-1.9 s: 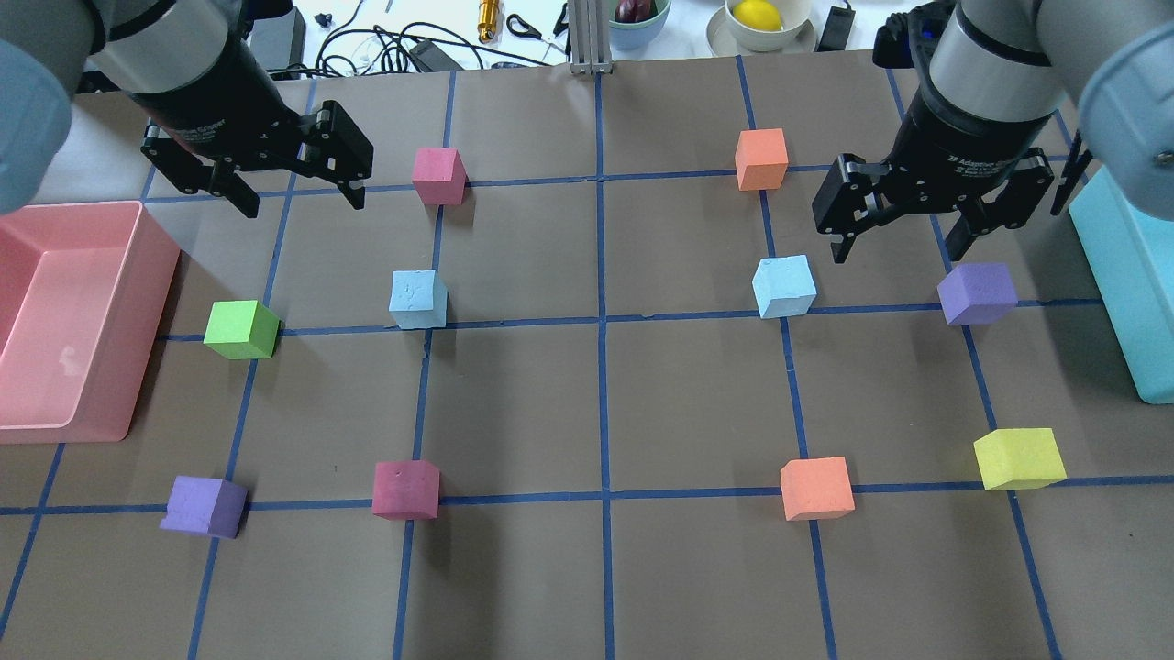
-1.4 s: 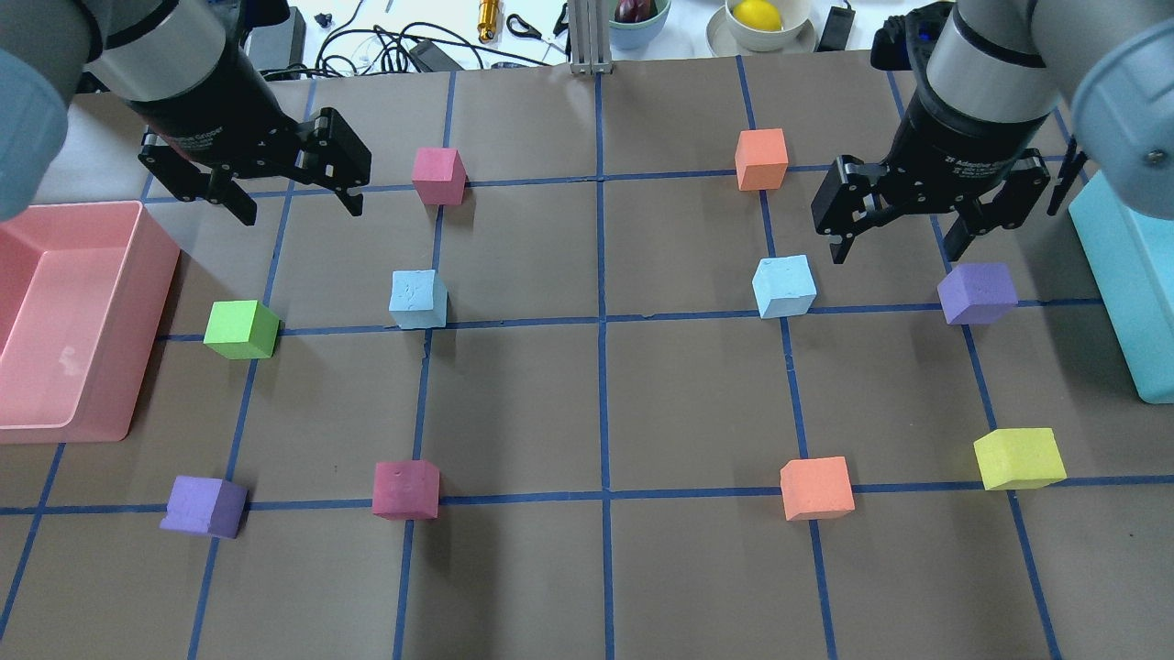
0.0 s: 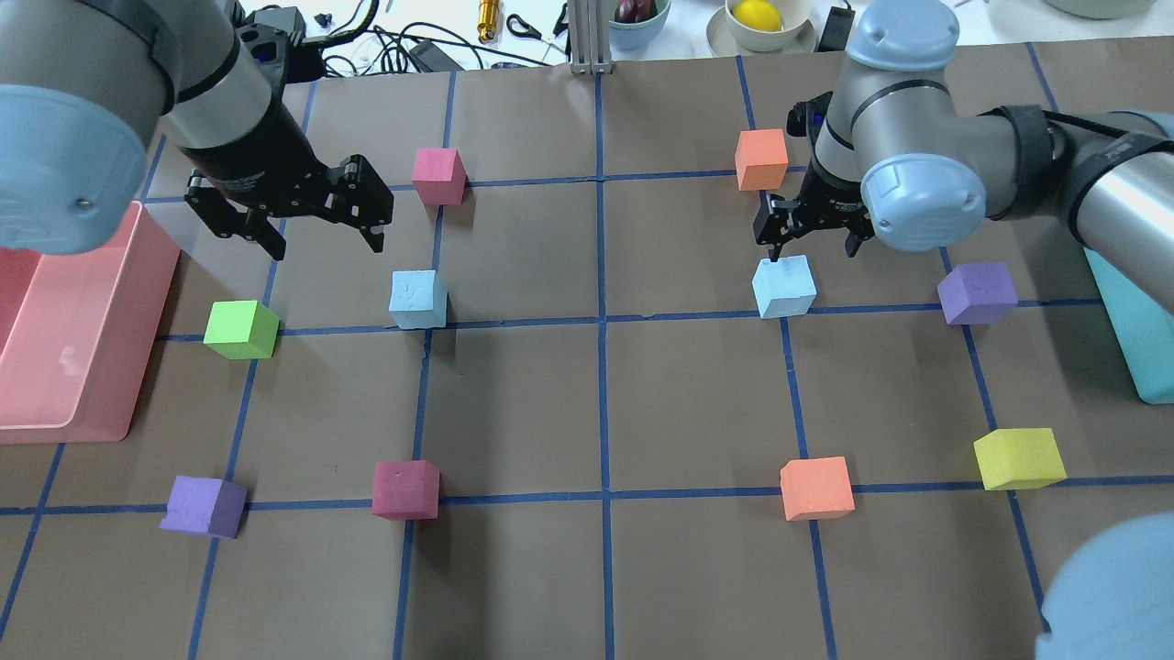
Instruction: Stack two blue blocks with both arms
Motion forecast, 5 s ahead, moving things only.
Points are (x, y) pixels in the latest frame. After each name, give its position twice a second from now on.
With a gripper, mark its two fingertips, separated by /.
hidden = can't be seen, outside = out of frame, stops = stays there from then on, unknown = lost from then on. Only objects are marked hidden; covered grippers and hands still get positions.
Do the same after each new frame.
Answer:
light blue block: (418, 299) (418, 299) (418, 299) (418, 299) (418, 299) (418, 299) (420, 296) (423, 287) (428, 275) (499, 302) (569, 337)
light blue block: (783, 286) (783, 286) (783, 286) (783, 286) (712, 305) (631, 347) (612, 374) stops
robot's left gripper: (298, 255)/(385, 247) (343, 279)/(417, 272) (375, 287)/(441, 281) (384, 297)/(446, 294) (386, 300)/(448, 297) (388, 301)/(447, 299) (399, 301)/(439, 300) (395, 270)/(427, 270) (405, 266)/(439, 266) (477, 294)/(514, 292) (557, 339)/(595, 338)
robot's right gripper: (774, 258)/(844, 254) (746, 276)/(809, 276) (750, 284)/(811, 283) (755, 288)/(794, 287) (650, 316)/(689, 317) (603, 350)/(643, 350) (589, 373)/(629, 374) (581, 373)/(642, 374) (600, 294)/(671, 297) (721, 235)/(801, 234) (779, 229)/(870, 223)

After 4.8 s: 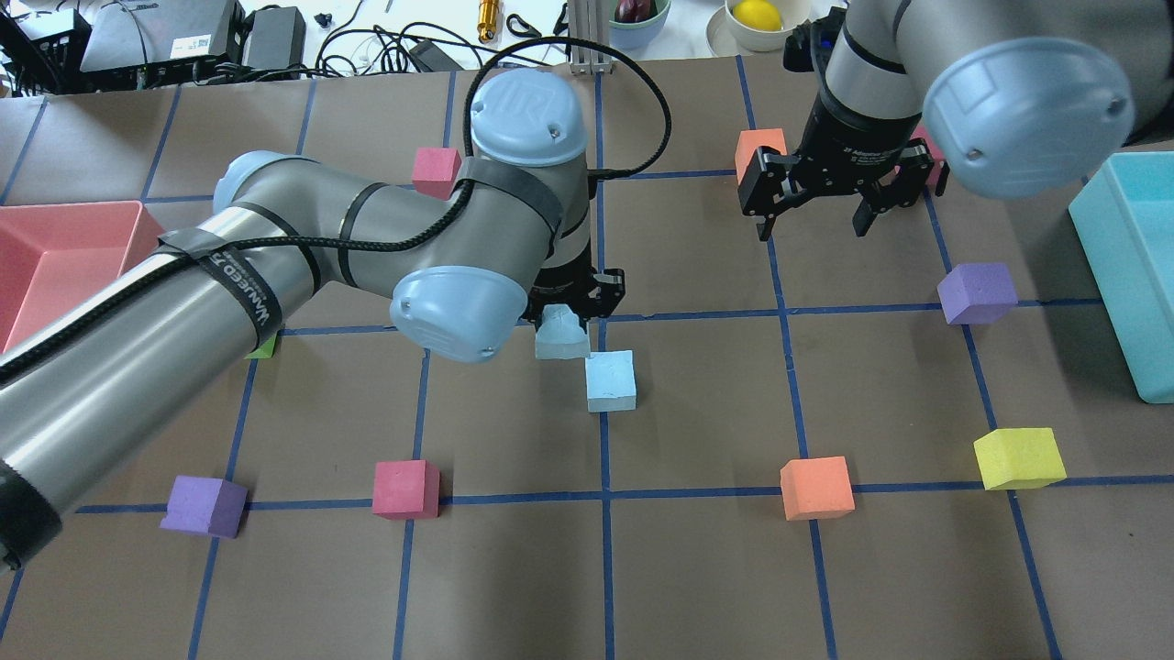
light blue block: (561, 330) (582, 351) (602, 370) (605, 366) (608, 363) stops
robot's left gripper: (540, 327)/(578, 326) (577, 357)/(614, 356) (583, 371)/(619, 370) (586, 367)/(622, 365) (588, 359)/(625, 357) (591, 358)/(627, 356) (591, 361)/(627, 359) (579, 354)/(648, 349) (549, 317)/(627, 311) (428, 262)/(513, 262) (270, 183)/(363, 183)
robot's right gripper: (764, 232)/(852, 229) (790, 224)/(883, 217) (826, 220)/(920, 218) (836, 228)/(933, 227) (842, 228)/(940, 227) (840, 223)/(941, 222) (839, 226)/(940, 224) stops

